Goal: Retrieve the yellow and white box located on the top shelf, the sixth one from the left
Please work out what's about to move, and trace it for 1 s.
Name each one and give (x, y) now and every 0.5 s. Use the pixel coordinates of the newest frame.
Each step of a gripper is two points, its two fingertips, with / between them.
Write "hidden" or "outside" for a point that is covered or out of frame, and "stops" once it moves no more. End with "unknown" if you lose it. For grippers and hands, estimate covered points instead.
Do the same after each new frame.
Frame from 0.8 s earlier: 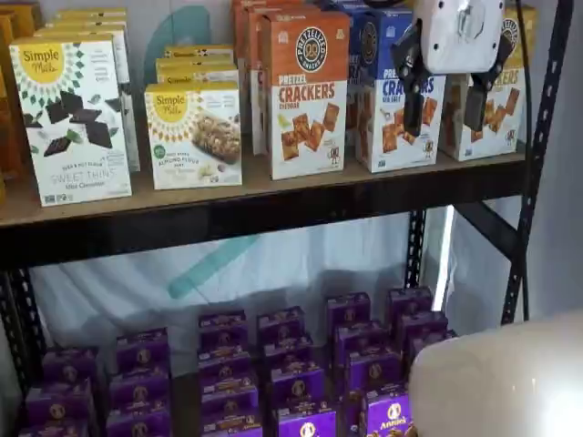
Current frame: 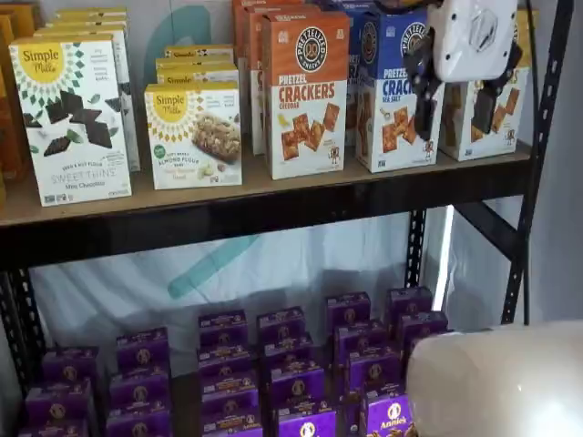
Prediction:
white gripper with black fingers: (424, 138)/(482, 132) (459, 119)/(512, 114) (483, 106)/(532, 100)

